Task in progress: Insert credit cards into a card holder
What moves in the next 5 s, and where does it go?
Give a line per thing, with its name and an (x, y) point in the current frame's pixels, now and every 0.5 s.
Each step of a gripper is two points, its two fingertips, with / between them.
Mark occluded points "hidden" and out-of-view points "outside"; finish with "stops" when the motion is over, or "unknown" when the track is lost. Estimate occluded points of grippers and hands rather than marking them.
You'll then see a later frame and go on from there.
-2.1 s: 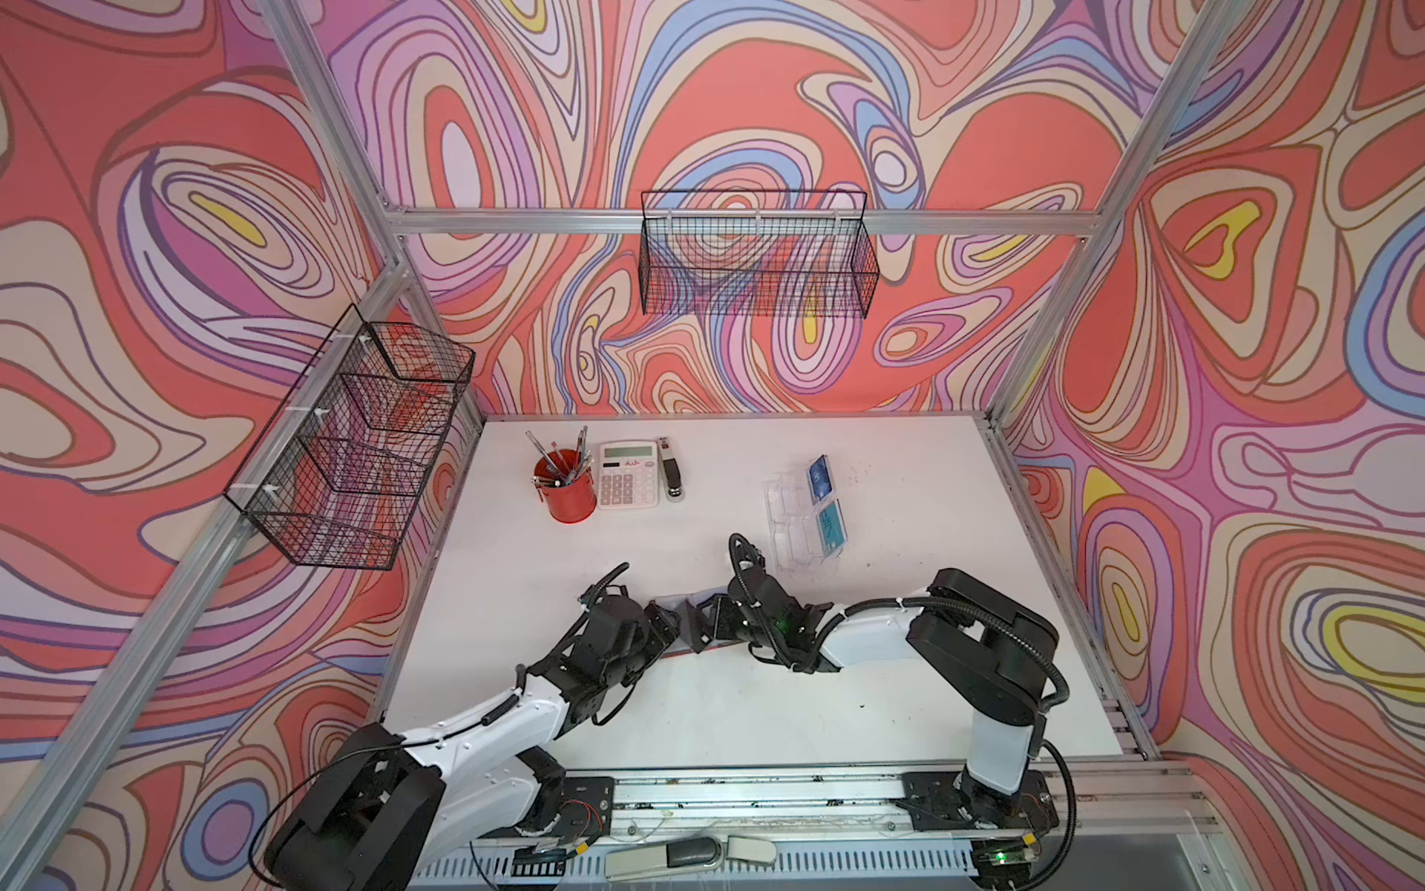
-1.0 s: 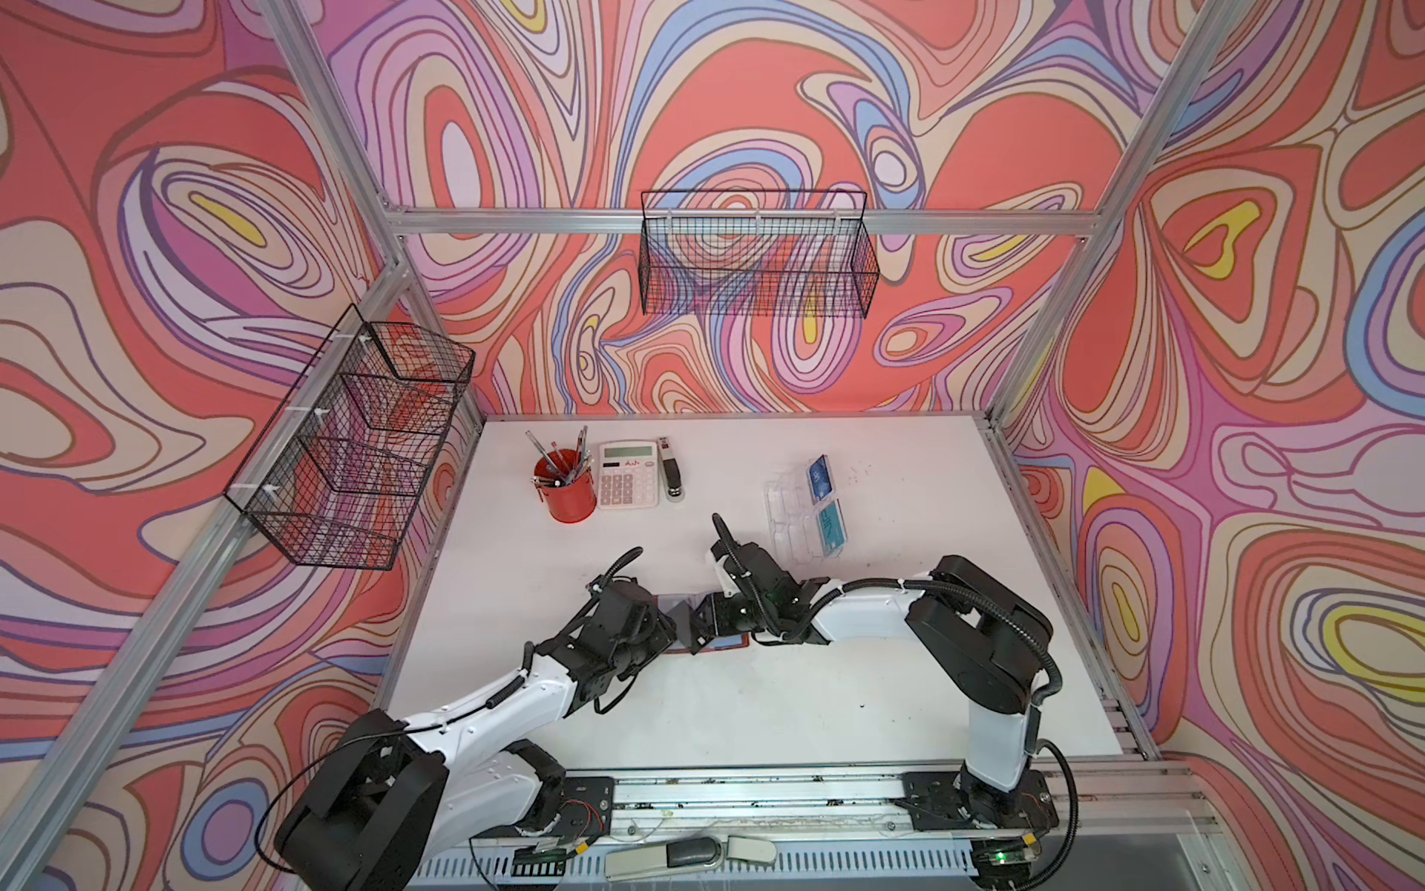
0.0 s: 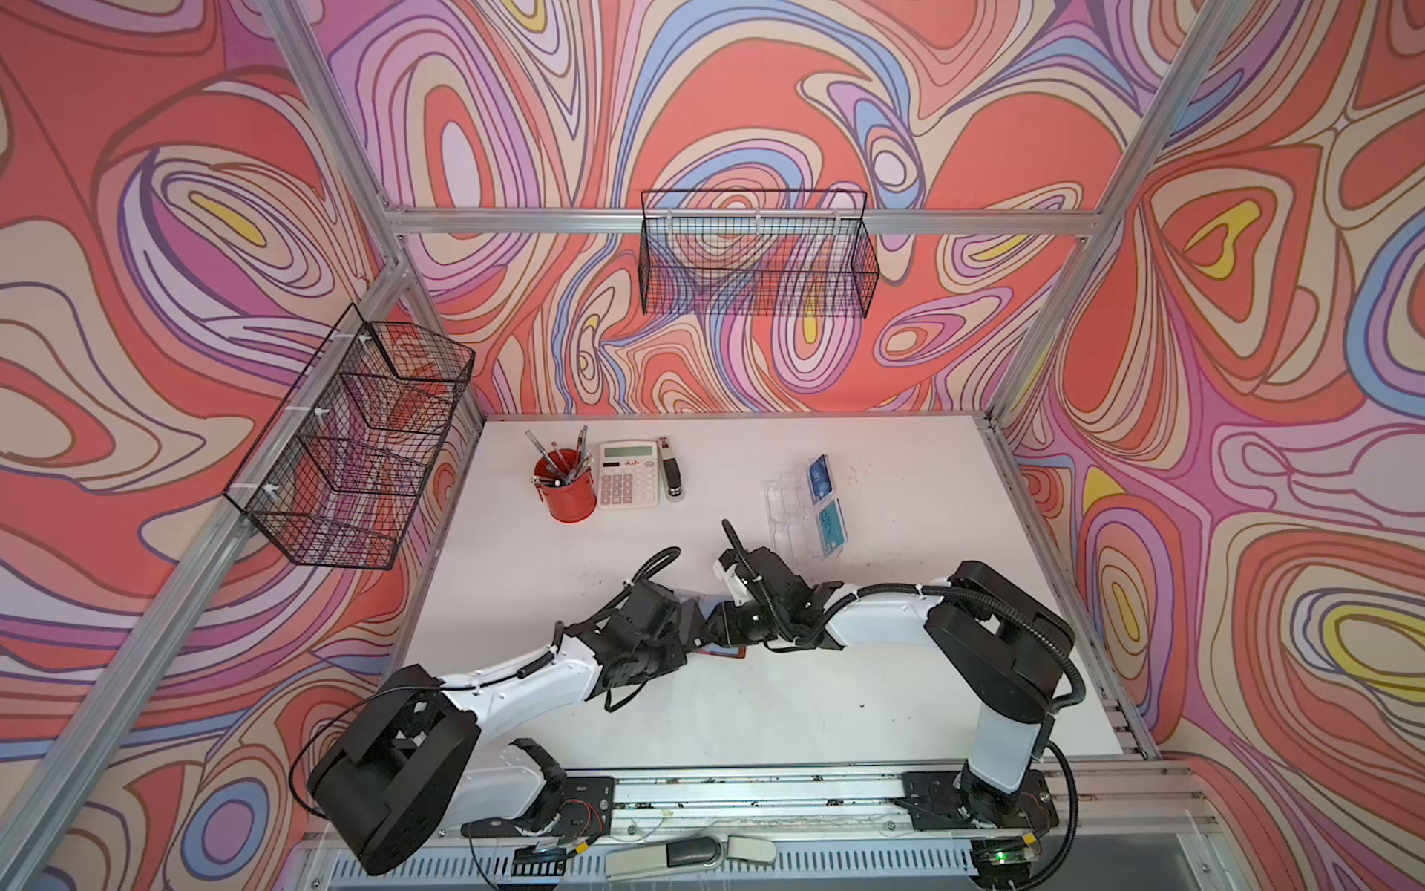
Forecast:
robot's left gripper: (673, 654)/(678, 652) (677, 647)/(679, 646) (673, 649)/(676, 648) (645, 616)/(653, 612) (657, 629)/(659, 628) (665, 629)/(666, 628) (665, 634)/(666, 634) (655, 622)/(658, 620) (664, 623)/(667, 622) stops
robot's right gripper: (700, 633)/(709, 632) (689, 629)/(696, 630) (699, 628)/(699, 628) (704, 626)/(704, 626) (699, 624)/(699, 624) (700, 622)/(700, 622) (718, 601)/(728, 605) (710, 616)/(720, 619) (709, 609)/(720, 610) (687, 610)/(697, 612) (717, 596)/(730, 597)

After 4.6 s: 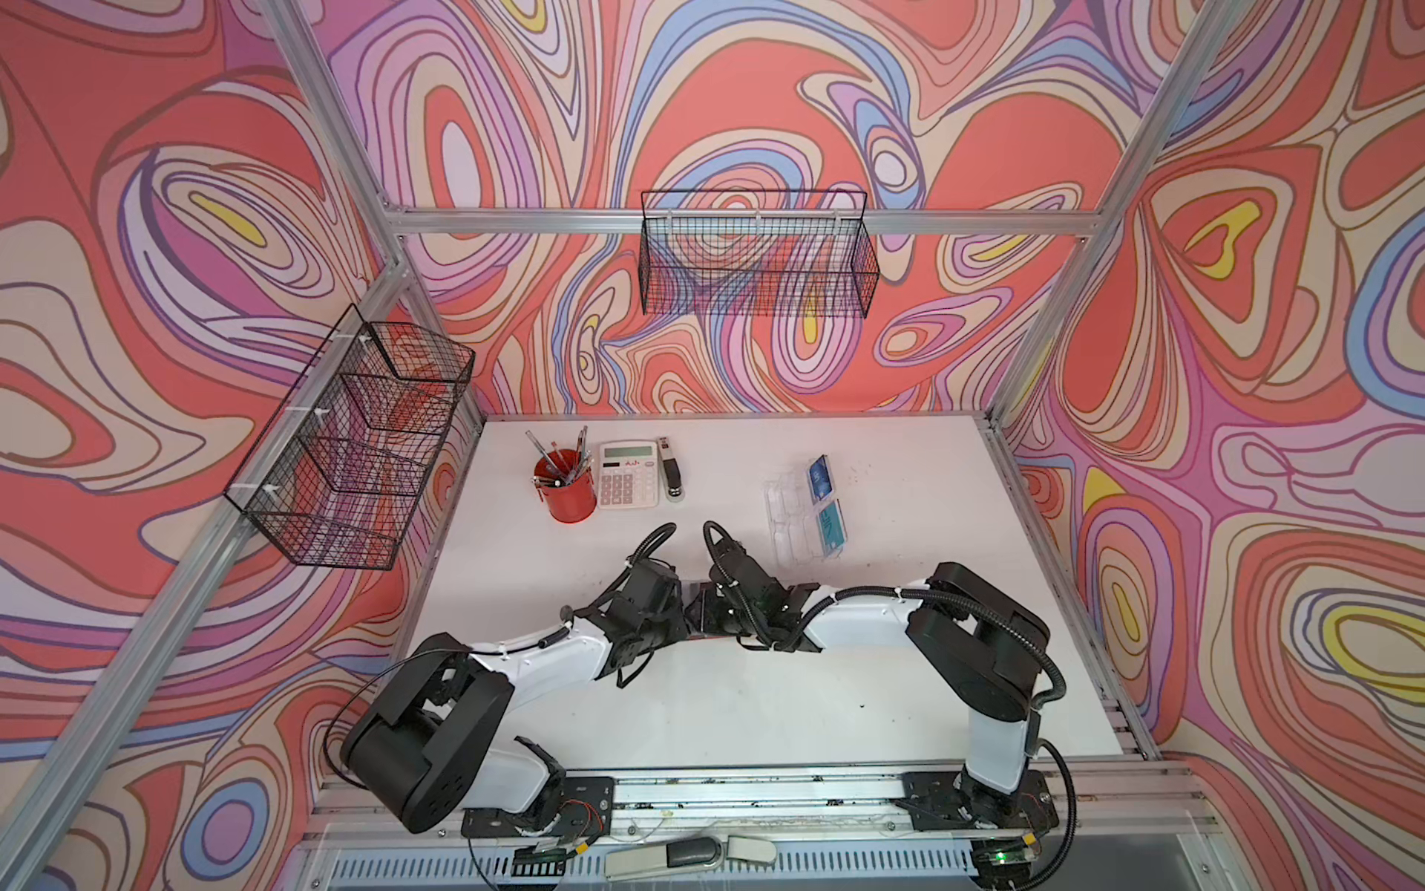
robot's left gripper: (679, 621)/(679, 621) (664, 617)/(664, 617) (677, 607)/(677, 607) (667, 625)/(667, 625) (668, 625)/(668, 625) (670, 623)/(670, 623) (665, 626)/(665, 626) (674, 574)/(674, 574) (689, 592)/(692, 591) stops
robot's right gripper: (686, 613)/(696, 614) (725, 599)/(737, 601) (699, 608)/(711, 609) (714, 588)/(730, 588) (737, 600)/(755, 599) (727, 602)/(744, 601) (704, 603)/(717, 602) (693, 610)/(706, 610) (686, 613)/(697, 612) (690, 612)/(701, 612) (704, 613)/(716, 613)

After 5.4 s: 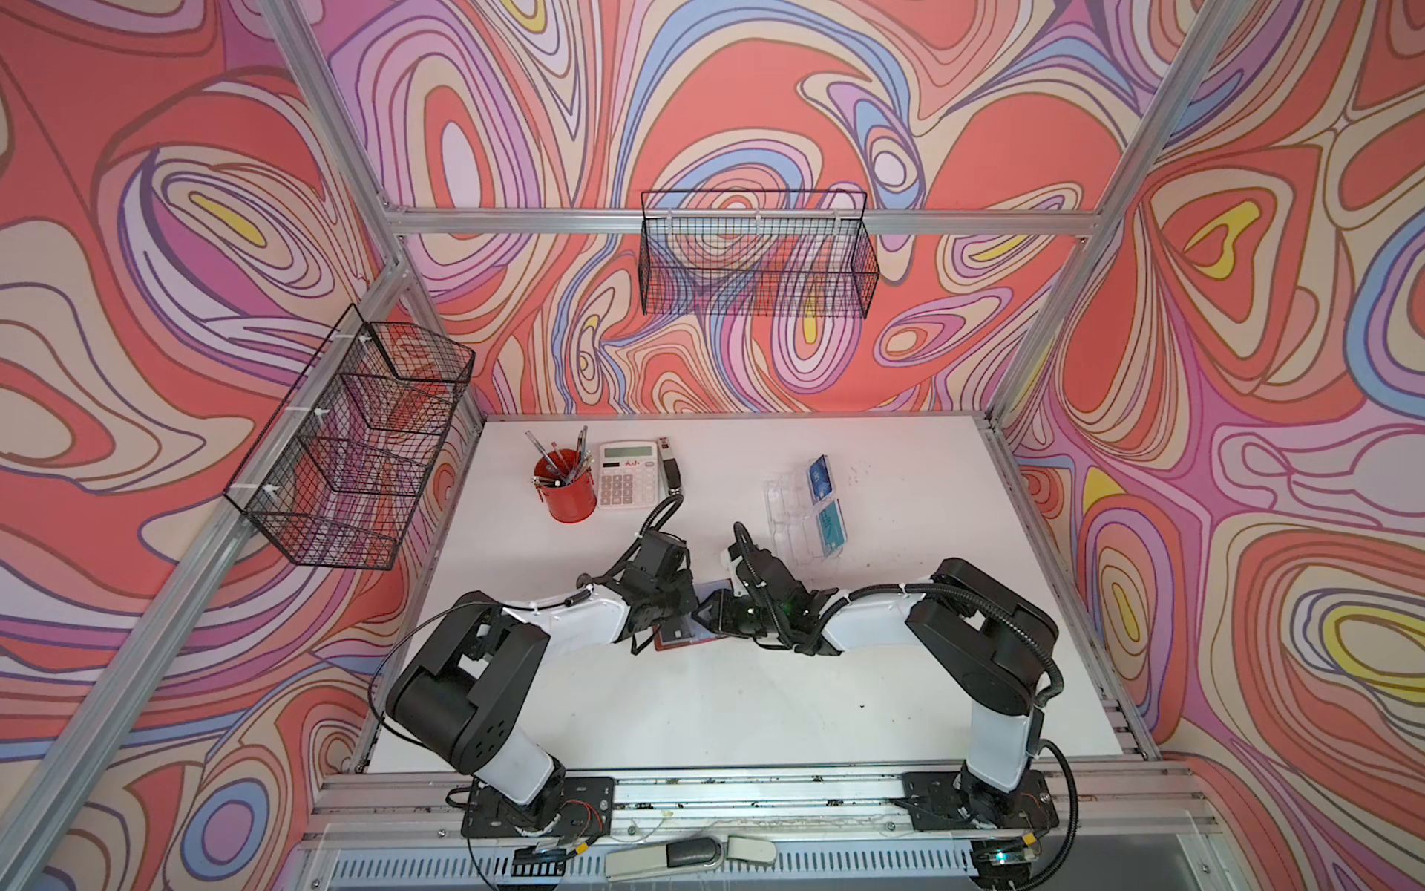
blue credit card: (819, 477) (819, 477) (819, 477) (819, 477) (819, 477) (819, 477) (819, 477) (819, 477) (819, 477) (819, 477) (866, 501)
robot's left gripper: (688, 594)/(688, 594) (644, 587)/(651, 583) (593, 604)/(604, 598) (577, 615)/(590, 608) (528, 623)/(555, 610) (526, 622)/(555, 609) (527, 622)/(555, 608) (527, 621)/(555, 608) (527, 621)/(555, 608) (534, 622)/(561, 609) (632, 607)/(649, 600)
robot's right gripper: (692, 615)/(703, 617) (669, 618)/(679, 619) (652, 633)/(663, 632) (782, 513)/(793, 515) (844, 531)/(855, 534) (827, 532)/(836, 535) (818, 528)/(826, 530) (822, 521)/(830, 523) (828, 518)/(832, 519) (844, 516)/(844, 516) (876, 509)/(876, 509)

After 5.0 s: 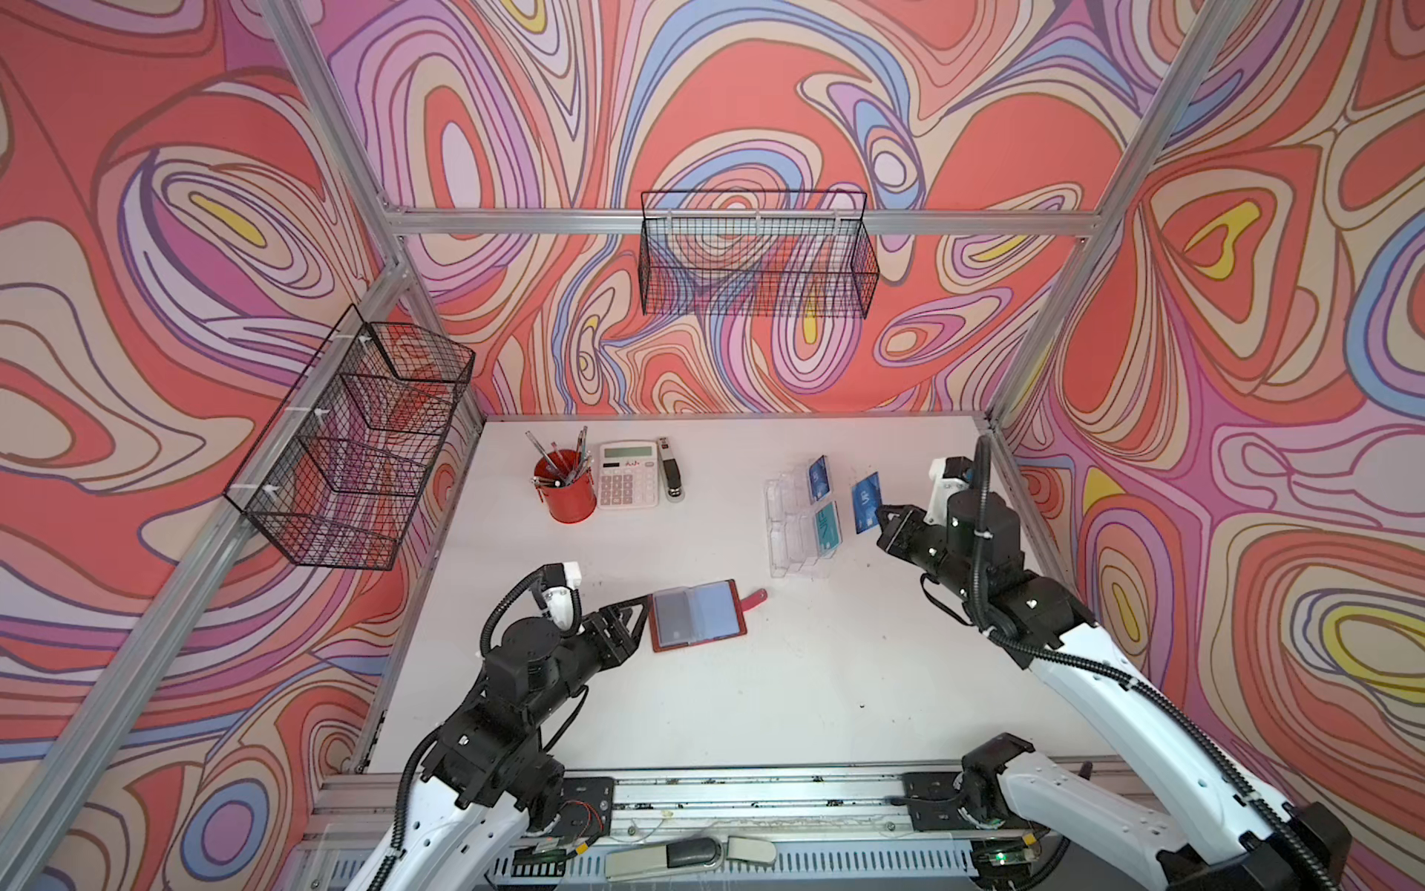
blue credit card: (866, 501) (735, 588) (723, 594) (711, 600) (699, 606) (697, 608) (694, 609) (686, 611) (679, 613) stops
robot's left gripper: (632, 607)/(649, 600) (660, 607)/(673, 601) (631, 628)/(649, 613) (628, 631)/(647, 614) (628, 632)/(647, 615) (626, 636)/(644, 618) (626, 640)/(644, 622) (637, 637)/(651, 621) (641, 634)/(654, 619) stops
robot's right gripper: (876, 509)/(876, 509) (751, 596)/(751, 596) (727, 606)/(727, 606) (717, 612)/(717, 612) (713, 615)/(713, 615) (712, 617)/(712, 617) (708, 622)/(708, 622) (698, 623)/(698, 623) (691, 626)/(694, 627) (701, 617)/(713, 621) (673, 618)/(681, 620)

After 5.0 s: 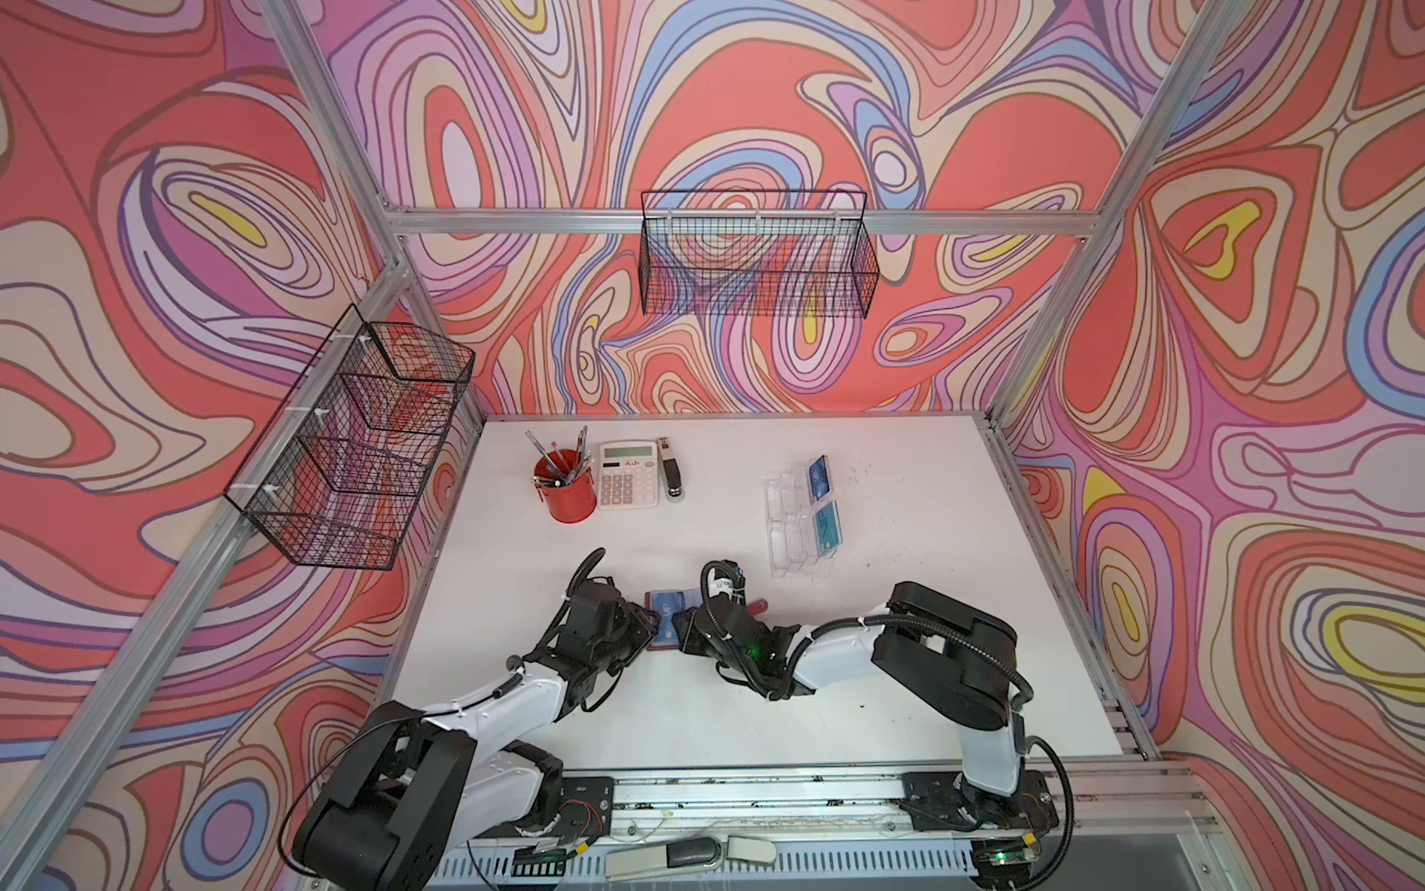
robot's right gripper: (673, 618)/(681, 620) (669, 619)/(680, 620) (708, 605)/(726, 606) (708, 615)/(725, 615) (707, 612)/(724, 611) (697, 612)/(712, 611) (703, 611)/(718, 610) (703, 613)/(717, 612) (705, 613)/(720, 612) (690, 613)/(702, 612) (673, 618)/(685, 617)

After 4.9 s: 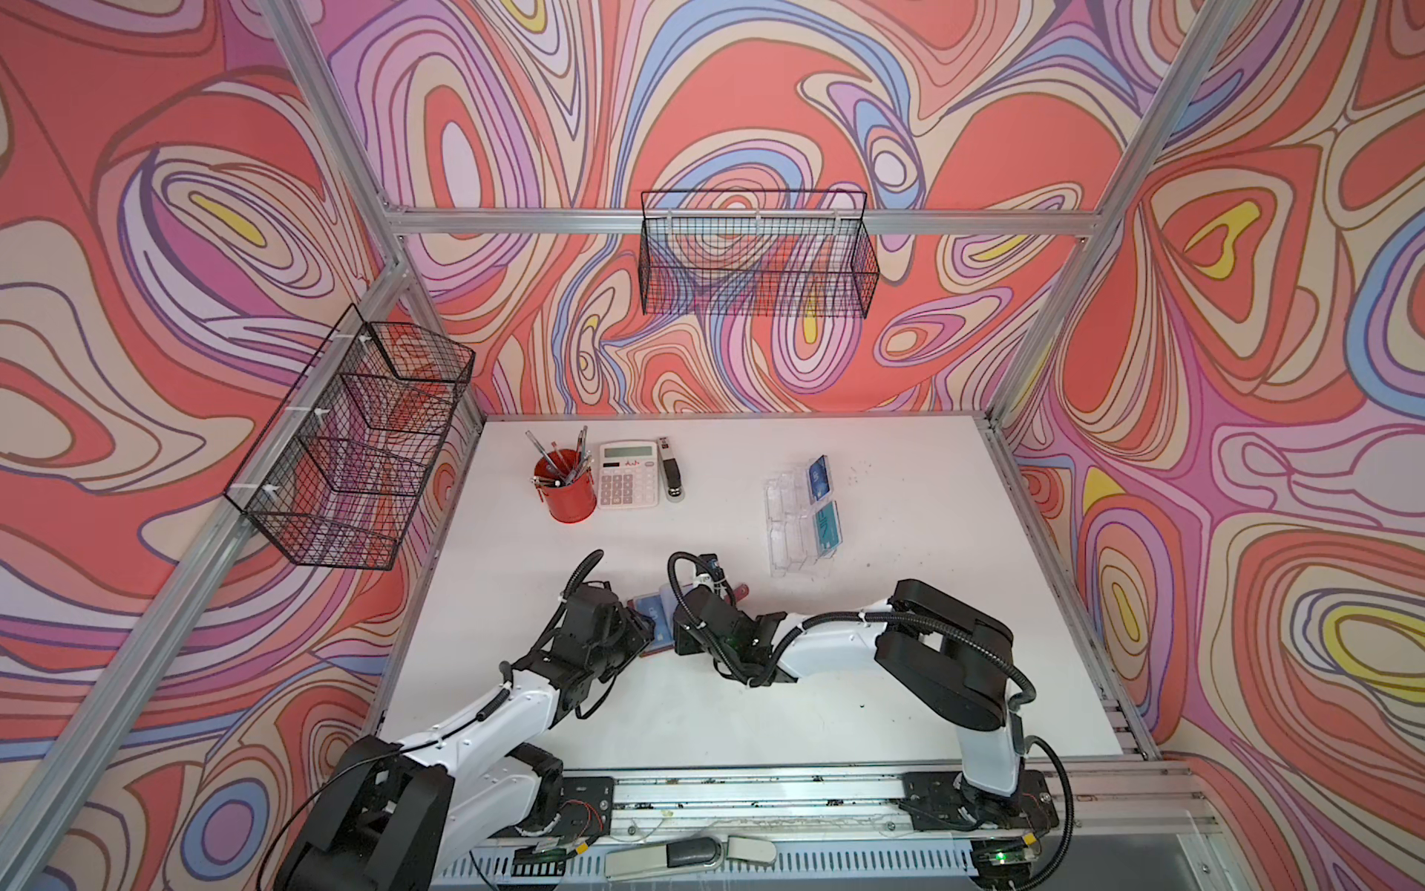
robot's left gripper: (636, 639)/(653, 622) (623, 602)/(644, 589) (658, 611)/(669, 604) (647, 610)/(658, 604) (649, 608)/(659, 602) (659, 610)/(670, 603) (675, 601)/(679, 598) (676, 603)/(678, 602) (683, 602)/(683, 602) (675, 596)/(675, 596) (657, 606)/(670, 596)
robot's right gripper: (674, 618)/(687, 616) (667, 622)/(679, 621) (667, 623)/(678, 622) (682, 620)/(695, 619) (681, 618)/(692, 618) (671, 618)/(681, 618) (669, 619)/(678, 619) (693, 608)/(706, 608) (707, 604)/(719, 605) (689, 607)/(701, 607) (677, 604)/(687, 604)

